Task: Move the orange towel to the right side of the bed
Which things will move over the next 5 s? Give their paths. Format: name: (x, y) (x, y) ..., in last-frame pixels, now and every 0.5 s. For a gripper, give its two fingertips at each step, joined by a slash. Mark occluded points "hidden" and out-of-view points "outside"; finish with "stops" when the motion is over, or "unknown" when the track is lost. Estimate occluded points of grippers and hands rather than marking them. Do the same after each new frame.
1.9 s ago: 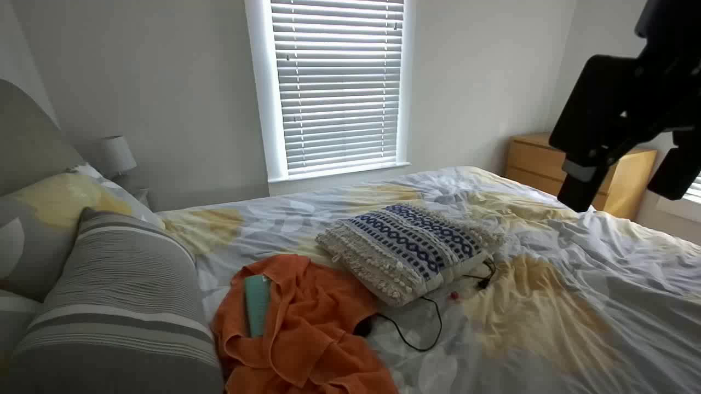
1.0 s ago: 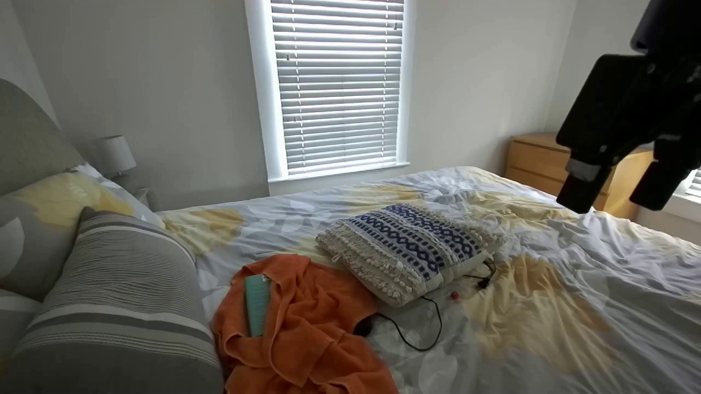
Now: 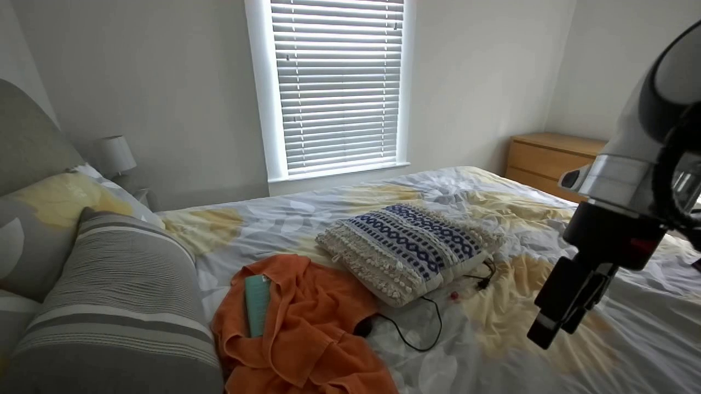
gripper: (564, 329)/(540, 344) (559, 327)/(535, 341) (553, 332)/(529, 348) (488, 343)/(466, 358) (419, 343)/(398, 355) (378, 350)/(356, 362) (369, 351)/(347, 362) (368, 350)/(346, 361) (367, 369)/(344, 387) (360, 380)/outside (354, 372)/(352, 374)

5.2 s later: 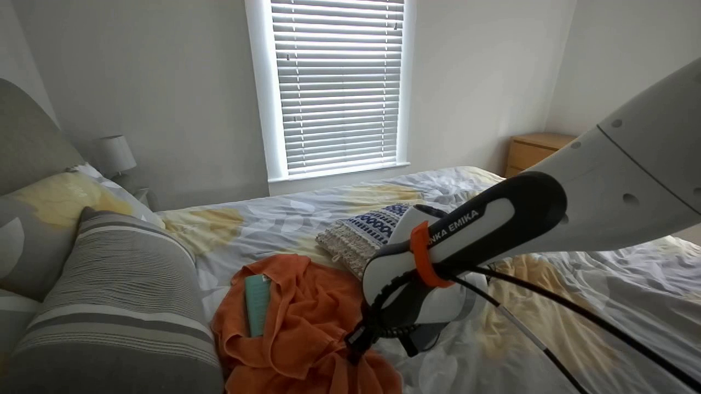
orange towel: (305, 332) (313, 330) (343, 297) (404, 261) (461, 227) (527, 229) (554, 253) (546, 270) (538, 280) (532, 288) (532, 288)
teal book: (266, 308) (266, 307) (288, 299) (337, 298) (387, 313) (449, 334) (481, 347) stops
gripper: (354, 358)/(352, 360) (364, 299)/(362, 299) (401, 219)/(399, 219) (467, 142)/(465, 141) (545, 78)/(543, 76) (651, 92)/(648, 91) (694, 134)/(691, 134) (615, 141)/(599, 136) (510, 208)/(485, 198) (495, 252)/(468, 249) (539, 241)/(509, 247)

